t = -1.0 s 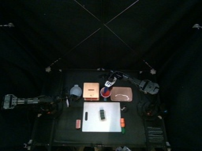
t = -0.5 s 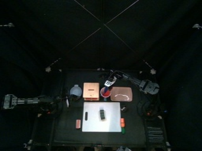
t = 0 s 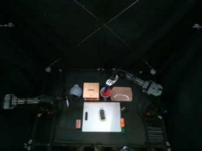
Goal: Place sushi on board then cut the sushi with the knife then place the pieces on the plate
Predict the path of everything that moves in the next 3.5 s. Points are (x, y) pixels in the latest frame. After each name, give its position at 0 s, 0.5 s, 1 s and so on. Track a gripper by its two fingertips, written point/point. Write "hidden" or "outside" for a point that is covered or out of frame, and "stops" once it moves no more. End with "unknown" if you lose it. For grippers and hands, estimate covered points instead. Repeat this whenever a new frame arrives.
red plastic knife: (108, 90) (110, 87) (113, 85) (112, 91) (113, 97) (110, 104) (106, 109) (106, 109)
left gripper: (78, 97)/(78, 99) (78, 97)/(78, 99) (78, 97)/(78, 99) (79, 96)/(79, 98) (81, 98)/(81, 99) (85, 103)/(85, 104) (90, 108)/(90, 110) (95, 107)/(95, 112)
right gripper: (109, 86)/(110, 87) (112, 84)/(113, 85) (116, 83)/(117, 84) (118, 91)/(118, 92) (118, 97)/(118, 99) (115, 103)/(115, 105) (111, 108)/(111, 109) (111, 108)/(111, 109)

